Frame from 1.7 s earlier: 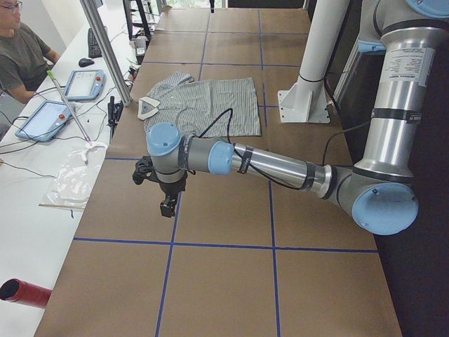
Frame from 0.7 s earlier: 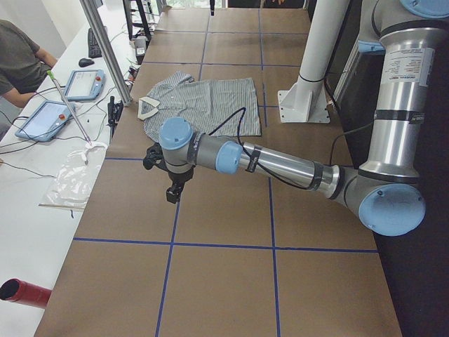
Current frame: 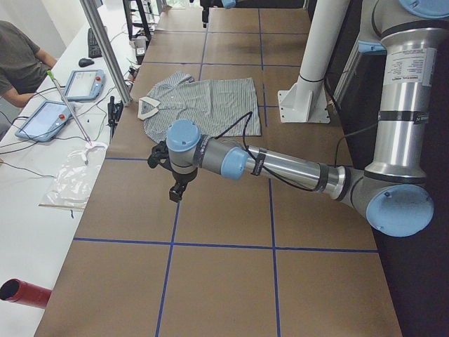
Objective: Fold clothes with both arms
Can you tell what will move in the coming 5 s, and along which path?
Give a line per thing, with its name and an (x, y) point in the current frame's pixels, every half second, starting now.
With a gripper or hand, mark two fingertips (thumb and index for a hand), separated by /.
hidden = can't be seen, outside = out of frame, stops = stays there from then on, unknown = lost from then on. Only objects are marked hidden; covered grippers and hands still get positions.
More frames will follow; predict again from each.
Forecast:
human hand: outside outside outside (62, 44)/(62, 50) (72, 51)/(71, 57) (84, 60)/(84, 65) (85, 59)/(87, 64) stops
robot's left gripper: (179, 198)/(191, 177) (179, 197)/(192, 177) (179, 196)/(191, 175) (179, 195)/(191, 175) (178, 194)/(191, 174) (179, 192)/(191, 172) (178, 189)/(191, 169) (178, 185)/(190, 165) (176, 171)/(185, 151) (168, 158)/(175, 142) (162, 161)/(167, 147)
robot's right gripper: (197, 40)/(200, 35) (179, 64)/(184, 59) (180, 73)/(184, 68) (179, 75)/(182, 71) (180, 74)/(181, 74) (178, 76)/(178, 76) (173, 89)/(173, 89) (169, 89)/(169, 89) (165, 88)/(171, 84) (177, 80)/(183, 76) (183, 68)/(189, 66)

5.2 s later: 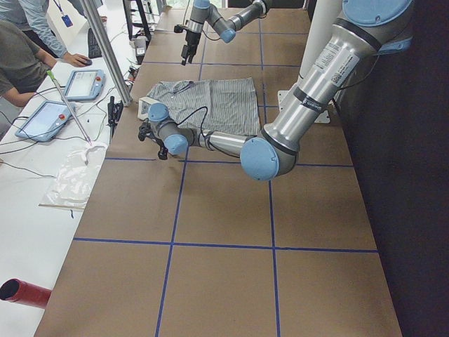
robot's left gripper: (165, 160)/(170, 147) (172, 157)/(174, 147) (174, 152)/(174, 150) (172, 129)/(172, 128) (174, 118)/(174, 118) (172, 119)/(173, 114) (186, 114)/(188, 104) (193, 115)/(195, 104) (195, 115)/(197, 104) stops
robot's right gripper: (184, 67)/(190, 65) (184, 67)/(190, 65) (184, 67)/(190, 65) (184, 67)/(190, 65) (184, 67)/(190, 65) (186, 68)/(192, 66) (206, 75)/(211, 72) (233, 83)/(239, 78) (246, 82)/(253, 76) stops

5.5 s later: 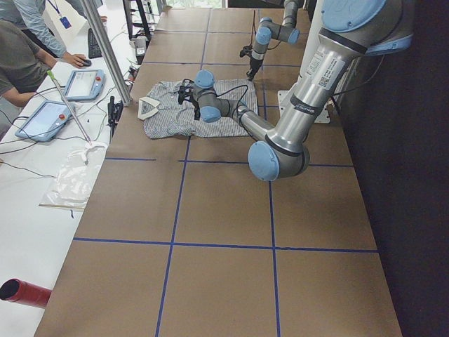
striped polo shirt: (201, 108) (201, 108) (201, 108) (201, 108) (201, 108) (201, 108) (202, 108) (203, 107) (207, 106) (212, 106) (207, 106)
human hand: (85, 58)/(88, 62) (62, 36)/(63, 41) outside outside outside outside outside outside outside outside outside
robot's left gripper: (197, 119)/(198, 108) (199, 119)/(200, 107) (231, 123)/(229, 112) (252, 130)/(248, 121) (258, 137)/(254, 128) (259, 137)/(256, 129) (258, 134)/(258, 134) (261, 130)/(261, 130) (272, 121)/(272, 121) (275, 112)/(275, 112) (235, 108)/(235, 108)
robot's right gripper: (249, 83)/(253, 80) (251, 81)/(252, 81) (252, 79)/(252, 78) (252, 78)/(252, 78) (252, 78)/(252, 78) (252, 78)/(252, 78) (252, 78)/(252, 78) (255, 77)/(255, 76) (266, 73)/(266, 73) (262, 67)/(262, 67) (233, 65)/(233, 65)

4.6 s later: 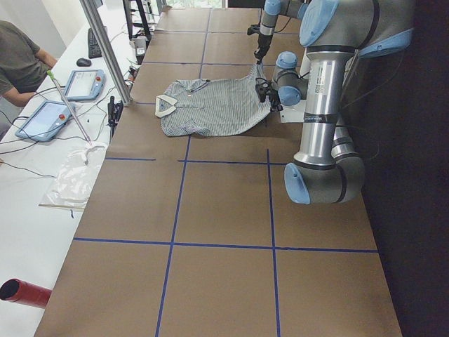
striped polo shirt: (214, 105) (205, 106) (195, 107) stops
robot's left gripper: (267, 110)/(267, 110) (223, 109)/(223, 109) (194, 115)/(194, 114) (178, 117)/(178, 117) (168, 124)/(168, 124) (166, 128)/(166, 128) (167, 131)/(167, 131) (168, 136)/(168, 127) (168, 135)/(168, 126) (168, 133)/(168, 124) (168, 131)/(168, 122)
robot's right gripper: (255, 65)/(255, 65) (225, 65)/(225, 65) (201, 65)/(201, 65) (185, 69)/(185, 69) (180, 73)/(180, 73) (180, 77)/(181, 76) (178, 78)/(183, 76) (190, 77)/(196, 74) (206, 79)/(213, 76) (213, 83)/(220, 79) (214, 83)/(221, 79)

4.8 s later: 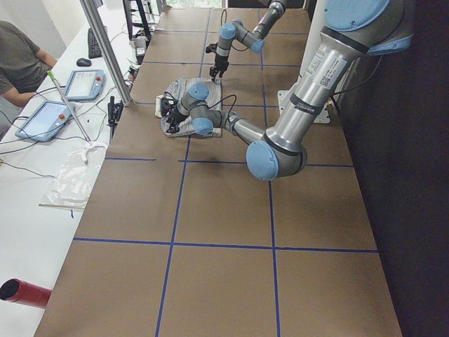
striped polo shirt: (190, 107) (197, 105) (203, 103) (213, 100) (229, 95) (235, 94) (235, 94) (235, 94) (235, 94) (233, 95) (228, 98)
robot's left gripper: (168, 133)/(168, 123) (168, 130)/(168, 120) (169, 126)/(169, 117) (178, 112)/(179, 103) (198, 108)/(196, 97) (232, 120)/(228, 109) (239, 125)/(236, 116) (238, 128)/(236, 119) (241, 128)/(238, 120) (240, 127)/(239, 122) (234, 123)/(234, 122)
robot's right gripper: (214, 83)/(221, 79) (215, 82)/(220, 80) (221, 80)/(221, 79) (253, 74)/(253, 73) (275, 72)/(277, 71) (258, 68)/(265, 63) (248, 67)/(257, 62) (245, 67)/(254, 62) stops

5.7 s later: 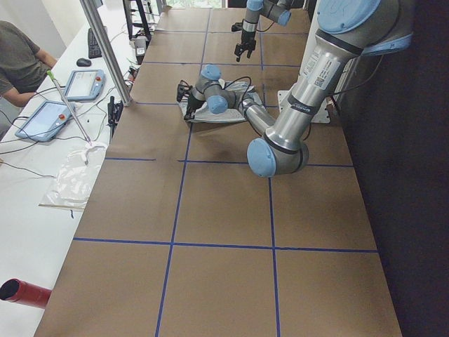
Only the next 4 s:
striped polo shirt: (220, 103) (214, 107) (207, 112) stops
robot's left gripper: (190, 120)/(190, 120) (161, 125)/(161, 123) (169, 123)/(171, 114) (178, 123)/(179, 114) (179, 123)/(180, 114) (179, 123)/(181, 114) (179, 122)/(181, 113) stops
robot's right gripper: (239, 64)/(249, 60) (236, 64)/(246, 61) (230, 75)/(239, 72) (236, 93)/(241, 86) (245, 101)/(244, 91) (245, 106)/(243, 94) (245, 100)/(243, 88) (248, 85)/(244, 73) (240, 94)/(236, 82)

